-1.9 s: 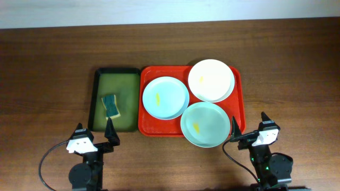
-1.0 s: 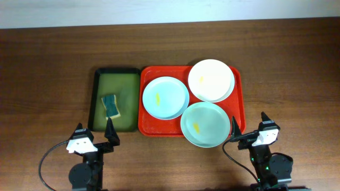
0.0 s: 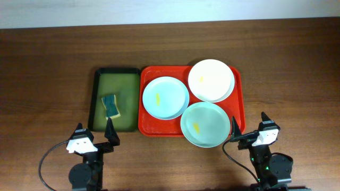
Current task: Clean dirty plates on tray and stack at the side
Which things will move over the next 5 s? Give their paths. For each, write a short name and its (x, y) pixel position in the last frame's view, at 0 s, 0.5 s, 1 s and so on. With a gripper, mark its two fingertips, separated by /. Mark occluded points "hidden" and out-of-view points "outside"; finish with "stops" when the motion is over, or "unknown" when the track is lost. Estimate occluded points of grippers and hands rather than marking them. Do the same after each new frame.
green and yellow sponge: (111, 107) (111, 107) (111, 107) (111, 107) (111, 107) (111, 107) (111, 107) (110, 100) (109, 88) (107, 77) (110, 78)
robot's left gripper: (82, 123)/(109, 118) (82, 123)/(109, 118) (82, 123)/(109, 118) (82, 123)/(109, 118) (83, 123)/(110, 118) (73, 101)/(107, 100) (102, 103)/(117, 99) (108, 108)/(116, 106) (113, 106)/(113, 106) (105, 76)/(105, 76) (112, 81)/(112, 81)

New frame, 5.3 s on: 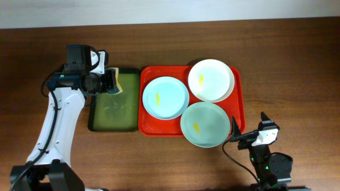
green and yellow sponge: (113, 81) (118, 80) (155, 87) (154, 90) (154, 92) (154, 92) (154, 92) (154, 92) (153, 93) (149, 97) (152, 97)
robot's left gripper: (113, 82)/(113, 82) (117, 80)/(117, 80) (155, 87)/(155, 87) (156, 90)/(156, 90) (157, 92)/(157, 92) (156, 92)/(156, 92) (156, 92)/(156, 92) (156, 92)/(156, 92) (156, 92)/(156, 92) (149, 97)/(149, 97) (153, 94)/(153, 94)
robot's right gripper: (233, 117)/(260, 113) (233, 117)/(260, 113) (233, 117)/(260, 113) (233, 117)/(260, 113) (240, 111)/(267, 110) (190, 95)/(200, 95) (186, 90)/(192, 90) (186, 100)/(191, 99) (188, 100)/(188, 100) (186, 100)/(186, 100) (185, 101)/(185, 101)

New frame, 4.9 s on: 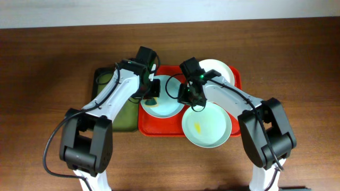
green and yellow sponge: (151, 96) (155, 98) (159, 98) (157, 97) (152, 94) (153, 87) (165, 101) (142, 102) (118, 102) (114, 102) (114, 102)
light blue plate: (163, 97) (163, 96) (163, 96) (163, 95) (162, 96) (162, 98) (163, 98) (163, 98) (163, 98) (163, 97) (161, 90)
robot's left gripper: (153, 95)/(153, 95) (159, 97)/(159, 97) (155, 95)/(155, 95) (159, 97)/(159, 97) (164, 97)/(164, 97) (152, 86)/(152, 86) (165, 99)/(165, 99) (113, 102)/(118, 101) (69, 77)/(97, 67) stops
robot's right gripper: (185, 101)/(185, 101) (185, 102)/(185, 102) (185, 102)/(185, 102) (185, 102)/(185, 102) (185, 102)/(185, 102) (184, 103)/(184, 103) (185, 103)/(185, 103) (181, 104)/(187, 105) (182, 103)/(190, 104) (185, 99)/(185, 99) (186, 88)/(186, 89)

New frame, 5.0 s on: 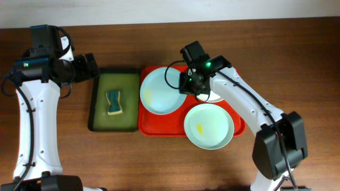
light blue plate: (163, 91) (130, 76) (116, 53) (121, 58) (161, 71) (212, 83) (263, 95) (267, 96) stops
light green plate: (209, 126) (209, 126) (209, 126) (209, 126) (209, 126) (209, 126) (209, 126) (208, 126) (206, 124) (171, 107) (169, 105)
robot's right gripper: (187, 90)/(187, 90) (155, 76)/(155, 76) (131, 43)/(132, 43) (129, 44)/(129, 44) (179, 67)/(179, 67) (297, 94)/(297, 94) (280, 106)/(293, 118) (234, 121)/(245, 124) (232, 125)/(233, 125) (192, 112)/(192, 112) (187, 98)/(201, 100)

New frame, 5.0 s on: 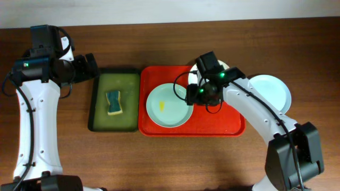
green and yellow sponge: (114, 102) (114, 102) (114, 102) (114, 102) (114, 103) (114, 101) (111, 89) (118, 88) (116, 89) (156, 103) (158, 104)
robot's left gripper: (69, 77)/(97, 67) (69, 77)/(97, 67) (67, 70)/(95, 60) (113, 96)/(124, 94) (110, 103)/(117, 101) (110, 101)/(118, 100) (111, 87)/(111, 87) (118, 85)/(118, 85) (118, 88)/(118, 88) (159, 102)/(159, 102) (158, 103)/(158, 103)
robot's right gripper: (186, 100)/(200, 101) (192, 103)/(197, 103) (195, 104)/(195, 104) (195, 105)/(195, 105) (195, 105)/(195, 105) (195, 105)/(196, 105) (189, 106)/(203, 107) (193, 108)/(193, 108) (190, 110)/(190, 110) (188, 112)/(188, 112) (191, 110)/(191, 110)

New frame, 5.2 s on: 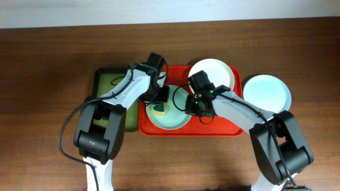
green and yellow sponge: (159, 104) (154, 104) (151, 104) (157, 104) (150, 106) (118, 107) (118, 110) stops
light green plate: (169, 107) (166, 107) (164, 108) (164, 108) (164, 109) (164, 110) (165, 111) (155, 79) (117, 62) (112, 44) (115, 33)
robot's left gripper: (162, 103)/(162, 103) (153, 100)/(153, 100) (160, 105)/(160, 105) (155, 101)/(155, 101) (153, 90)/(153, 90) (116, 109)/(121, 109) (57, 82)/(83, 67) stops
robot's right gripper: (192, 111)/(192, 111) (189, 111)/(189, 111) (187, 112)/(187, 112) (187, 112)/(187, 112) (187, 112)/(187, 112) (187, 113)/(187, 113) (187, 112)/(188, 112) (189, 82)/(189, 82) (138, 63)/(138, 63) (131, 32)/(131, 32) (139, 43)/(139, 43)

